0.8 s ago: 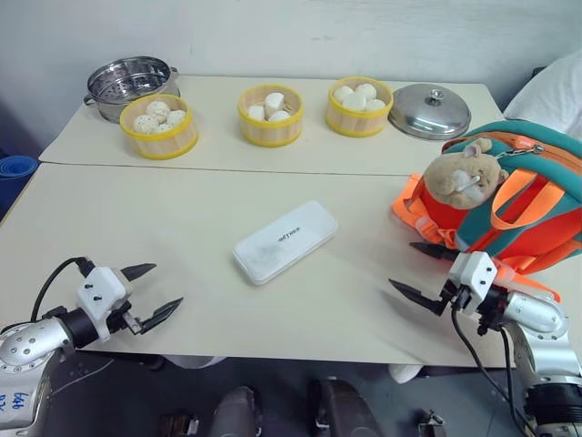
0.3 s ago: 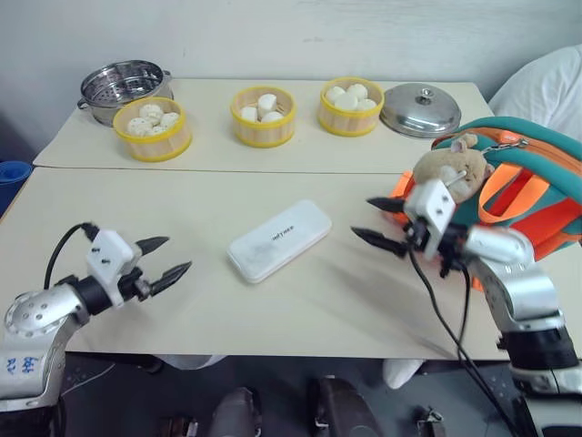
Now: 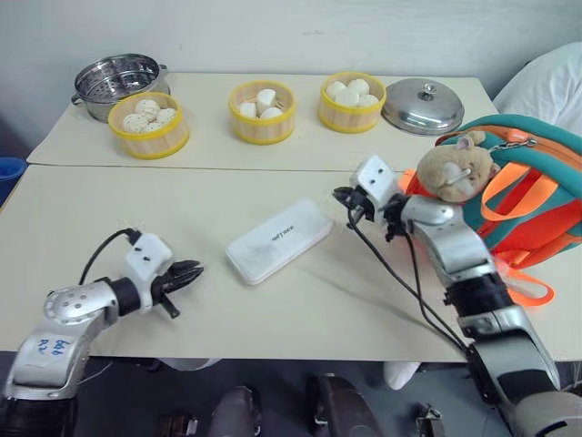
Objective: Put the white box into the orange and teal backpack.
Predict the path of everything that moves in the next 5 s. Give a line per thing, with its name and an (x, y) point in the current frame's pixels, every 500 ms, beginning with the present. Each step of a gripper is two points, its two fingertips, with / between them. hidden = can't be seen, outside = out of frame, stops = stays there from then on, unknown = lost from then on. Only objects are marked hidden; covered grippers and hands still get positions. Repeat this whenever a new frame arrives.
white box: (282, 241) (282, 241) (290, 260) (297, 266) (302, 268) (306, 268) (299, 270) (290, 273) (282, 269) (242, 244) (209, 198)
orange and teal backpack: (503, 198) (503, 198) (503, 198) (503, 198) (503, 198) (503, 198) (503, 198) (503, 198) (496, 195) (451, 198) (407, 217)
beige plush hamster keychain: (461, 175) (461, 175) (461, 175) (461, 175) (461, 175) (461, 175) (461, 175) (461, 175) (446, 163) (375, 156) (335, 201)
left gripper: (200, 262)/(204, 269) (236, 261)/(236, 264) (233, 260)/(234, 263) (230, 266)/(232, 266) (249, 268)/(254, 258) (277, 270)/(285, 260) (274, 274)/(282, 274) (262, 276)/(269, 284) (254, 271)/(262, 282) (220, 249)/(228, 258) (190, 209)/(198, 218)
right gripper: (335, 189)/(332, 194) (320, 201)/(318, 205) (346, 256)/(346, 259) (365, 278)/(364, 281) (365, 274)/(364, 276) (362, 263)/(361, 266) (398, 274)/(385, 286) (471, 269)/(436, 288) (489, 222)/(447, 238) (388, 203)/(361, 216) (363, 245)/(349, 261)

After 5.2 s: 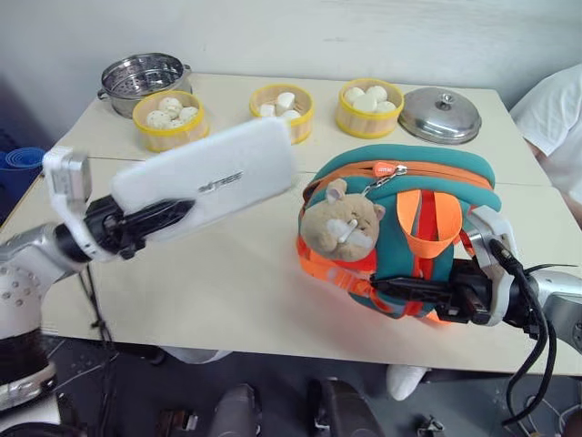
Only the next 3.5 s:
white box: (206, 178) (284, 193) (393, 180) hidden hidden hidden hidden hidden
beige plush hamster keychain: (341, 224) (338, 228) (347, 213) (351, 218) (355, 226) (347, 230) (320, 230) (293, 229)
left gripper: (186, 192)/(195, 201) (256, 197)/(263, 210) (364, 173)/(368, 185) (355, 183)/(359, 209) (340, 193)/(344, 237) (325, 210)/(329, 246) (300, 219)/(305, 242) (276, 229)/(280, 238)
right gripper: (377, 264)/(368, 283) (376, 264)/(366, 283) (376, 258)/(366, 276) (375, 255)/(363, 273) (373, 252)/(361, 268) (375, 249)/(362, 266) (382, 245)/(368, 261) (388, 242)/(374, 257)

